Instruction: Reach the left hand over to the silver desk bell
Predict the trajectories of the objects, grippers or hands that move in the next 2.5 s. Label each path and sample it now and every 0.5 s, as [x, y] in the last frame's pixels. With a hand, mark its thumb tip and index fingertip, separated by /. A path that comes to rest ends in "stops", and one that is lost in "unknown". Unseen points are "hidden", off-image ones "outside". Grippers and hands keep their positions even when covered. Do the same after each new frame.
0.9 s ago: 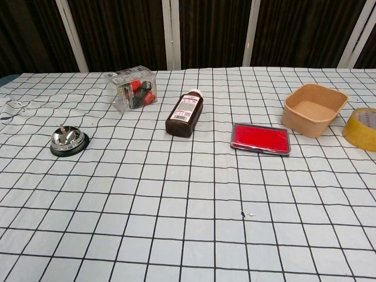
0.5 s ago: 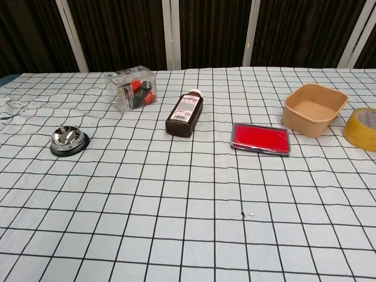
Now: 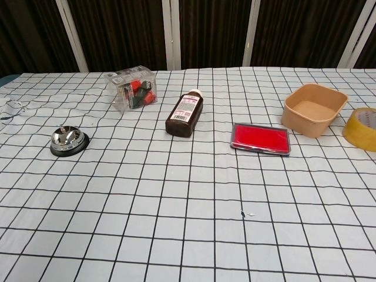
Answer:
left robot hand: outside [4, 119]/[36, 96] [40, 129]/[69, 111] [62, 135]/[90, 121] [27, 100]/[61, 77] outside

